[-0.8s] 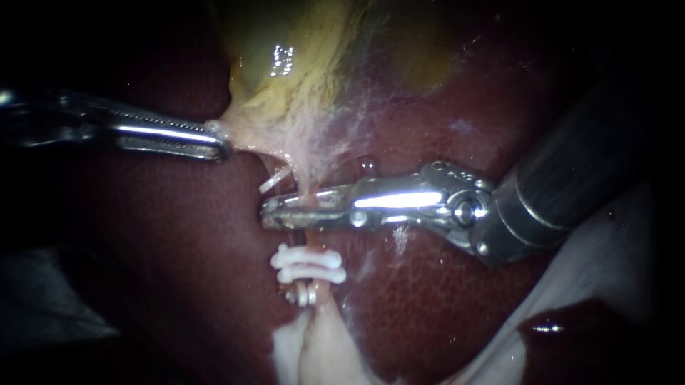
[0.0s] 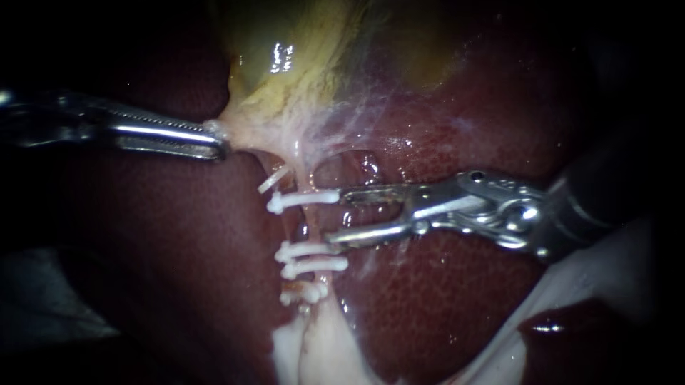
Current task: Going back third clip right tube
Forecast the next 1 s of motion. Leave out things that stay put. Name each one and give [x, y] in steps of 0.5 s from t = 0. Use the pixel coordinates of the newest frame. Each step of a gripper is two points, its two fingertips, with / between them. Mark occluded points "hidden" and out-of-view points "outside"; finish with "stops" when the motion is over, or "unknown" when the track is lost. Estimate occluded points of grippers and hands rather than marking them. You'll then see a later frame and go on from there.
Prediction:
white surgical clip: [303, 200] [302, 199] [320, 202]
left gripper: [222, 129]/[224, 151] [222, 129]/[224, 151] [245, 133]/[248, 153]
right gripper: [340, 196]/[324, 240] [424, 186]/[423, 256] [429, 183]/[431, 255]

